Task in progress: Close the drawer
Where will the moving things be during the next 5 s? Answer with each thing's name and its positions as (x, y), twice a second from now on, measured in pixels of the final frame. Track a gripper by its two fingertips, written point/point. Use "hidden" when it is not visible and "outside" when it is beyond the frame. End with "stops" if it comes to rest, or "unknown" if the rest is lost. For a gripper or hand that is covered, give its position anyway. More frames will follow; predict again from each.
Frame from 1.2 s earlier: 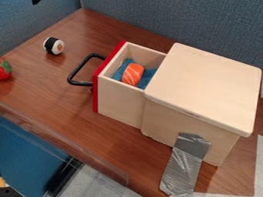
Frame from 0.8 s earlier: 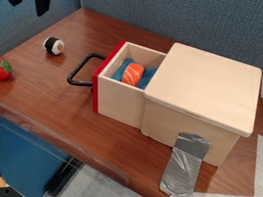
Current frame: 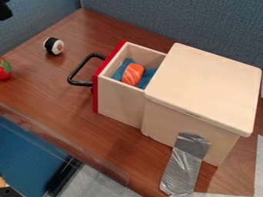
wooden drawer with red front and black handle: (131, 84) (131, 84) (131, 84) (131, 84) (131, 84) (131, 84) (131, 84) (138, 87) (153, 92) (166, 96) (175, 100)
black robot gripper: (0, 32)/(8, 18) (15, 47)/(21, 28) (25, 46)/(33, 28) (35, 45)/(45, 30) (42, 60)/(54, 45) (53, 68)/(65, 52) (60, 79)/(72, 62) (69, 86)/(80, 69) (81, 91)/(92, 73) (93, 98)/(104, 80) (102, 104)/(113, 86)

